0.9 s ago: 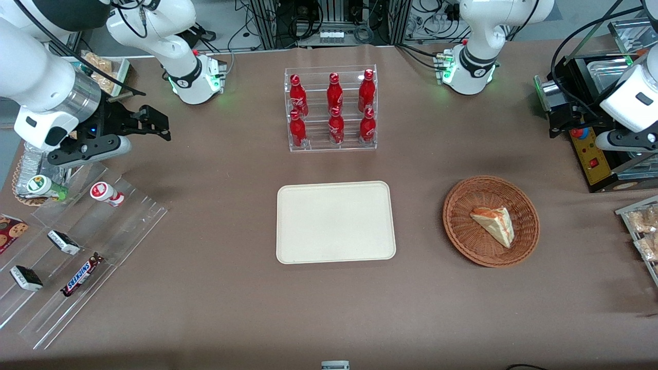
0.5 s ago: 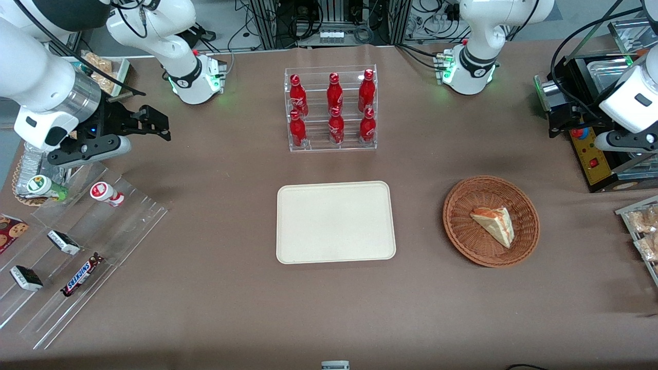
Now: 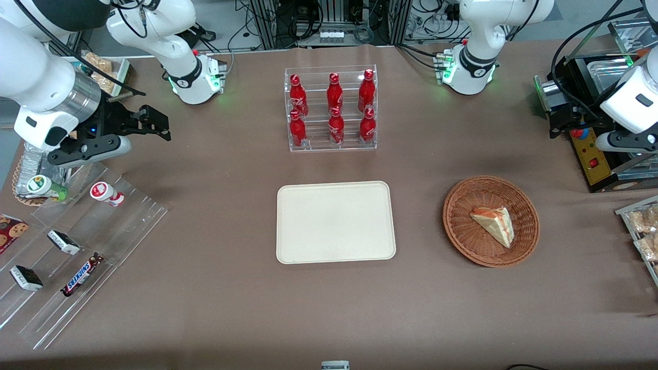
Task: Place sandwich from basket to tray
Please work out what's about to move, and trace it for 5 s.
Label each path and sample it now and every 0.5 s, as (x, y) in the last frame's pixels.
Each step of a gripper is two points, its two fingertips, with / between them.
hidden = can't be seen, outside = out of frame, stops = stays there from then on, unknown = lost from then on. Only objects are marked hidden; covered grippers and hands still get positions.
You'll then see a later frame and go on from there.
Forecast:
wedge sandwich: (495, 224) (495, 224) (495, 224) (495, 224) (495, 225) (472, 225) (396, 224) (343, 219) (333, 223) stops
gripper: (553, 135)/(597, 136) (532, 164)/(572, 165) (504, 199)/(535, 195) (500, 226)/(517, 205) (496, 227)/(502, 214) (477, 225)/(481, 221) (398, 218)/(403, 217) (342, 211)/(347, 210) (331, 217)/(340, 216) (336, 220)/(367, 212) (418, 223)/(453, 212)

